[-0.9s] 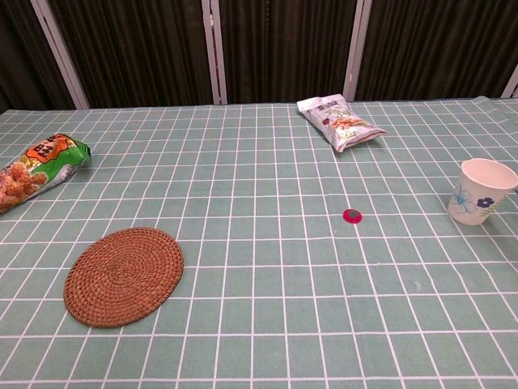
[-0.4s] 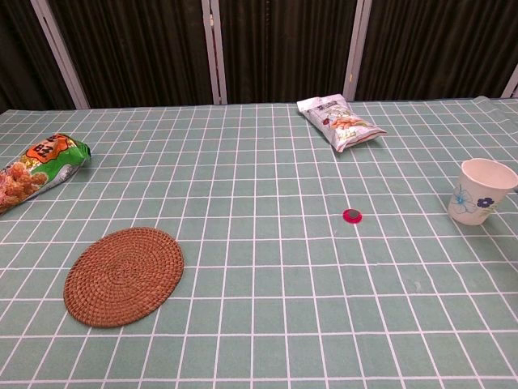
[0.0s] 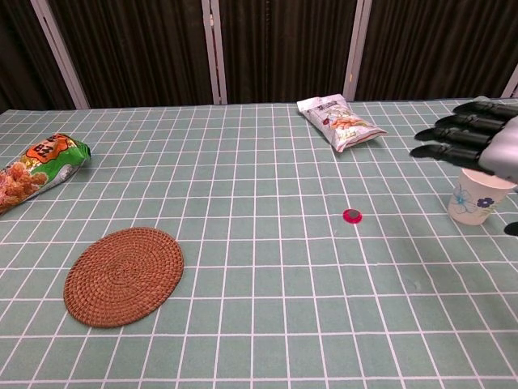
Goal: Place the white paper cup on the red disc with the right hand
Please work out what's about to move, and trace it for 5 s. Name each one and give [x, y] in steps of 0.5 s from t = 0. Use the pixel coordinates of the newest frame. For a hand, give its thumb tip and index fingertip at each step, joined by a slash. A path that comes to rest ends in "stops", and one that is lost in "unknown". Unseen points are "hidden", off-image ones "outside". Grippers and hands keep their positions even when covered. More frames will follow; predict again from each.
white floral paper cup: [481, 191] [481, 191] [480, 190] [470, 188] [450, 194] [449, 215] [439, 211] [425, 202] [422, 200] [418, 200] [409, 181]
right robot hand: [505, 230]/[410, 153] [504, 229]/[405, 194] [503, 211]/[427, 184] [481, 205]/[434, 179] [453, 218]/[416, 181] [465, 250]/[398, 177] [482, 246]/[393, 182] [465, 240]/[376, 194] [456, 227]/[367, 199] [440, 217]/[369, 197] [416, 202]/[365, 168]

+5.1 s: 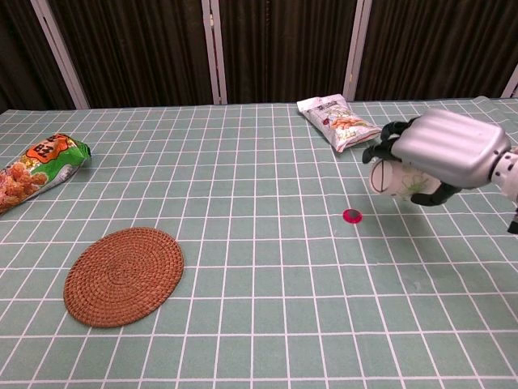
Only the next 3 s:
white floral paper cup: [406, 176] [382, 166] [353, 170] [355, 180] [362, 192] [362, 196] [362, 196]
right robot hand: [411, 199]/[363, 160] [376, 179]/[355, 134] [344, 182]/[330, 137] [343, 194]/[330, 143] [346, 215]/[329, 134] [369, 208]/[346, 118] [429, 167]/[405, 64]

